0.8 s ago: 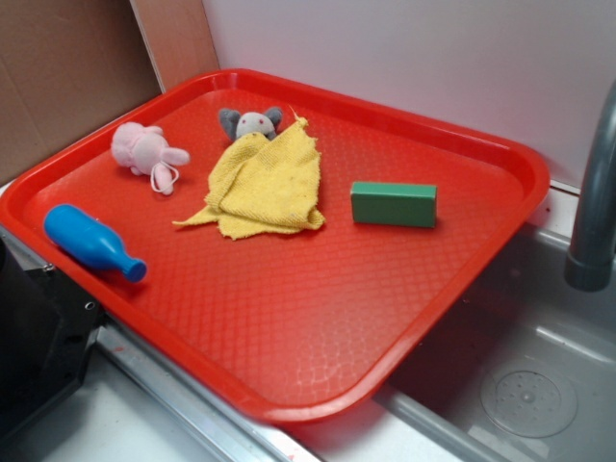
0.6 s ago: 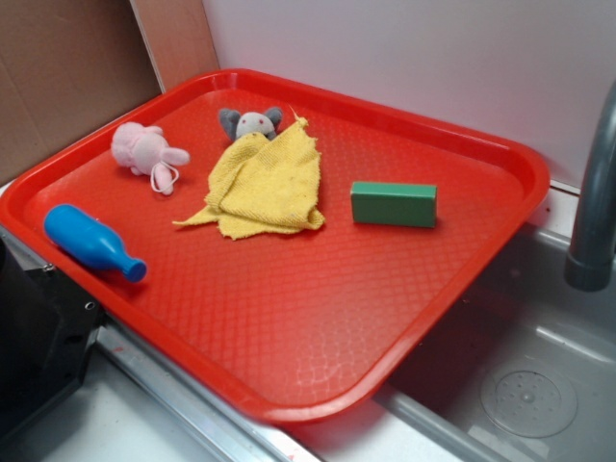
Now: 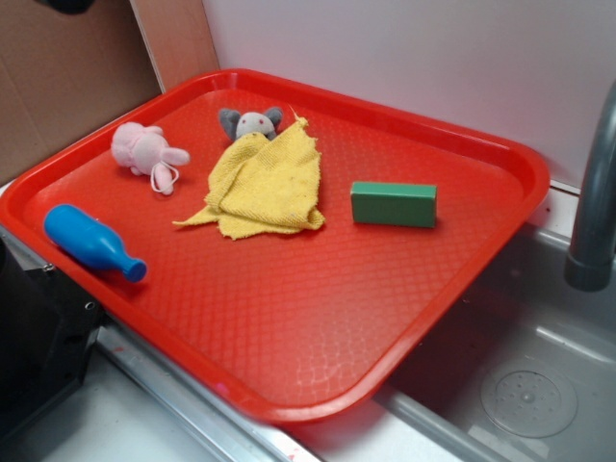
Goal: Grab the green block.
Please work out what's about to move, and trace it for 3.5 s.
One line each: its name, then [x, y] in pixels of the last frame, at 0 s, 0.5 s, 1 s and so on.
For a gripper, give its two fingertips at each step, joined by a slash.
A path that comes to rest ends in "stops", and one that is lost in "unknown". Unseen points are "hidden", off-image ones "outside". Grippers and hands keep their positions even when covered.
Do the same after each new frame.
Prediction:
green block: [394, 204] [394, 204] [394, 204] [394, 204] [394, 204] [390, 202] [371, 190] [294, 89]
robot's right gripper: outside/[82, 4] [165, 5]/[192, 37] [268, 57]/[282, 100] [341, 125]/[344, 173] [369, 172]/[375, 221] [394, 199]/[397, 237] [371, 187]/[376, 213] [265, 83]/[282, 104]

